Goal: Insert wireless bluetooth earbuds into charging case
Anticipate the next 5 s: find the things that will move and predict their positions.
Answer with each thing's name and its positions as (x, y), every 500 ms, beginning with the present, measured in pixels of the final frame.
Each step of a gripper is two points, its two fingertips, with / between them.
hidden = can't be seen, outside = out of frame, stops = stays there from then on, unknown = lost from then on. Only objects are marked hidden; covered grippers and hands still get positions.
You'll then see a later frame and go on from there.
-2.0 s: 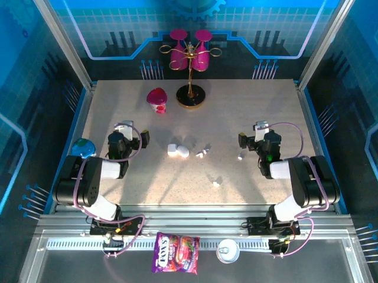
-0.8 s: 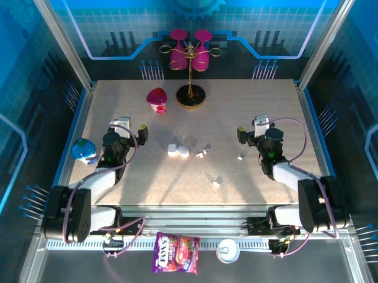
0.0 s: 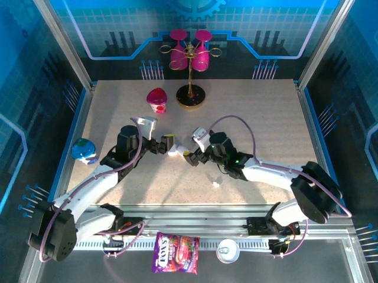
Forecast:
white earbud charging case: (183, 152) (183, 152) hidden (183, 152) (183, 152) (183, 152) (186, 149) (199, 139) (203, 132) (204, 129) (203, 129)
robot's left gripper: (153, 127)/(172, 134) (153, 131)/(172, 138) (153, 132)/(171, 139) (153, 133)/(171, 140) (153, 133)/(171, 140) (152, 133)/(171, 140) (152, 132)/(171, 139) (170, 129)/(188, 141) (196, 129)/(212, 135) (203, 128)/(212, 130) (205, 129)/(210, 130)
robot's right gripper: (186, 149)/(202, 135) (179, 156)/(191, 145) (176, 146)/(187, 138) (177, 148)/(188, 141) (180, 150)/(190, 144) (178, 151)/(187, 145) (178, 149)/(185, 145) (194, 134)/(201, 133) (206, 121)/(211, 123) stops

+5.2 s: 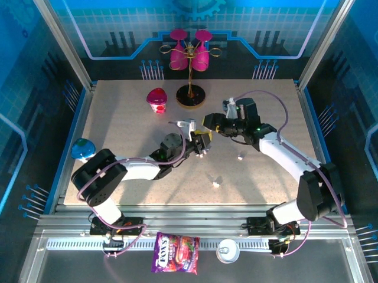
white earbud charging case: (203, 129) (199, 128) (202, 139) (203, 146) (204, 145) stops
robot's left gripper: (207, 130)/(211, 132) (200, 130)/(202, 130) (200, 145)/(201, 144) (201, 153)/(203, 152) (202, 151)/(204, 150) (202, 148)/(206, 148) (193, 133)/(198, 152) (200, 136)/(204, 156) (203, 137)/(205, 152) (203, 139)/(205, 149) (203, 141)/(204, 148)
robot's right gripper: (203, 120)/(211, 124) (213, 129)/(223, 119) (209, 153)/(211, 134) (204, 151)/(204, 134) (204, 149)/(204, 140) (205, 146)/(206, 139) (208, 144)/(210, 138) (207, 151)/(210, 147) (206, 149)/(208, 145) stops

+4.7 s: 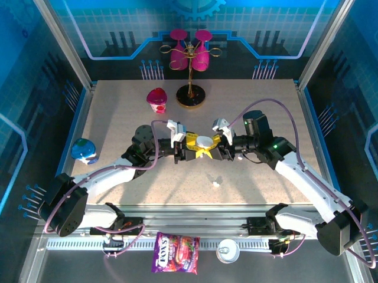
white earbud charging case: (204, 143) (205, 144) (203, 145) (202, 146) (200, 143) (199, 141) (198, 140) (196, 140) (193, 139) (189, 138) (189, 138)
robot's left gripper: (203, 140)/(204, 148) (203, 141)/(204, 148) (203, 143)/(203, 150) (201, 145)/(201, 152) (200, 143)/(200, 149) (198, 140)/(199, 147) (197, 140)/(198, 147) (194, 137)/(195, 144) (188, 135)/(189, 142) stops
robot's right gripper: (205, 148)/(207, 144) (205, 152)/(209, 142) (205, 150)/(211, 137) (207, 143)/(214, 131) (209, 136)/(219, 120) (231, 128)/(244, 125) (232, 152)/(246, 155) (221, 163)/(232, 162) (211, 180)/(218, 177) (210, 181)/(215, 179) (212, 182)/(215, 181)

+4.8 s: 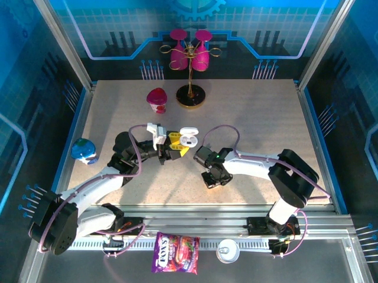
white wireless earbud: hidden hidden (220, 168) (218, 152) (212, 145) (209, 146) (206, 141) (199, 138) (194, 138) stops
robot's right gripper: (210, 182)/(216, 180) (213, 182)/(215, 181) (220, 162)/(222, 163) (218, 147)/(218, 148) (213, 140)/(212, 141) (209, 141)/(209, 142) (209, 135)/(209, 135) (200, 133)/(200, 133) (195, 136)/(195, 137) stops

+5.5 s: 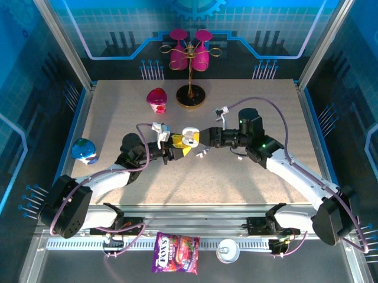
white earbud charging case: (190, 138) (191, 140) (192, 141) (194, 144) (195, 146) stops
white wireless earbud: (193, 138) (194, 141) (195, 143) (197, 147) (198, 148) stops
robot's left gripper: (189, 139)/(191, 145) (190, 139)/(191, 145) (191, 141)/(191, 148) (194, 143)/(193, 150) (195, 144)/(194, 151) (197, 142)/(196, 149) stops
robot's right gripper: (194, 135)/(198, 135) (197, 134)/(203, 134) (225, 134)/(232, 136) (239, 149)/(250, 153) (240, 153)/(247, 156) (237, 154)/(244, 156) (229, 150)/(237, 151) (227, 147)/(237, 148) (241, 155)/(246, 159) (237, 152)/(240, 155) (234, 148)/(237, 151)

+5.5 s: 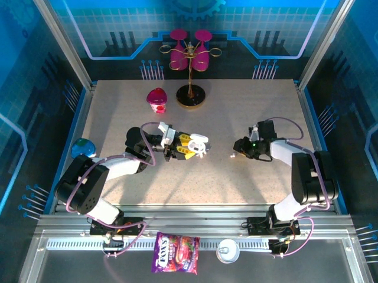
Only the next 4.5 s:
white earbud charging case: (197, 144) (197, 144) (197, 144) (197, 144) (197, 142) (199, 134) (200, 126) (203, 127) stops
white wireless earbud: (201, 147) (201, 146) (201, 146) (201, 146) (201, 144) (203, 136) (204, 128) hidden hidden hidden
white wireless earbud: (233, 156) (232, 156) (230, 156) (229, 155) (228, 154) (231, 147) hidden hidden hidden hidden
robot's left gripper: (197, 142)/(196, 149) (197, 142)/(196, 149) (197, 142)/(196, 149) (197, 141)/(196, 149) (197, 140)/(196, 148) (199, 132)/(200, 138) (200, 127)/(204, 132) (204, 129)/(207, 134) stops
robot's right gripper: (235, 147)/(239, 150) (231, 151)/(236, 154) (230, 152)/(233, 154) (227, 152)/(231, 154) (228, 152)/(230, 153) (230, 140)/(233, 141) (215, 125)/(217, 125) (202, 127)/(205, 127) stops

